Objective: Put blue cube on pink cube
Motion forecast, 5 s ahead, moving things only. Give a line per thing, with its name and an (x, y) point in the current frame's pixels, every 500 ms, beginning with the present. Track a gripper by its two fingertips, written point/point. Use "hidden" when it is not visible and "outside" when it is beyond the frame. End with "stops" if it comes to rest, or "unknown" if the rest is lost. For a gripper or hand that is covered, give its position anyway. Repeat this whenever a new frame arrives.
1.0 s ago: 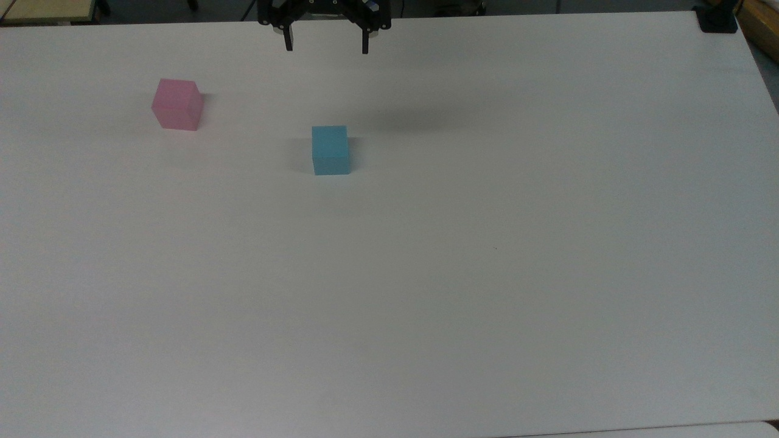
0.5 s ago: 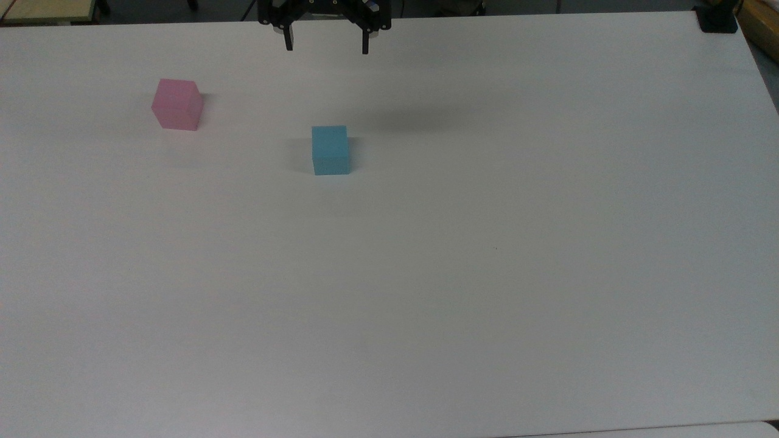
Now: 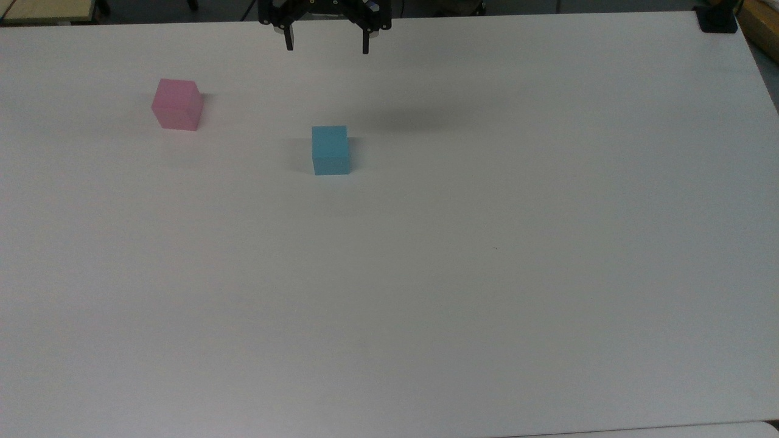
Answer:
blue cube: (330, 150) (330, 150) (330, 150) (330, 150) (330, 150) (330, 150) (328, 151) (321, 135) (294, 70) (241, 26) (157, 3)
robot gripper: (290, 50)/(365, 54) (294, 21)/(368, 25) (302, 62)/(366, 65) (295, 113)/(353, 116) (299, 133)/(355, 136) (299, 145)/(354, 148) (309, 151)/(346, 153) (301, 135)/(341, 137) (270, 68)/(318, 73) (214, 24)/(267, 29) (145, 4)/(201, 8)

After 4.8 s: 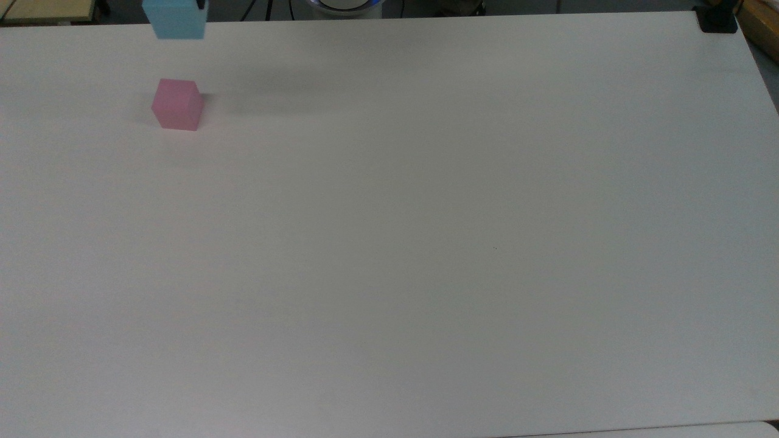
blue cube: (175, 5) (121, 0) (140, 20) (164, 57) (162, 67) (159, 75) (160, 80) (164, 81) stops
robot gripper: (145, 4)/(201, 8) outside (117, 21)/(167, 26) (139, 56)/(184, 63) (138, 65)/(181, 73) (136, 72)/(177, 81) (136, 76)/(178, 85) (137, 75)/(185, 84) (130, 66)/(185, 75) (124, 58)/(180, 67) outside

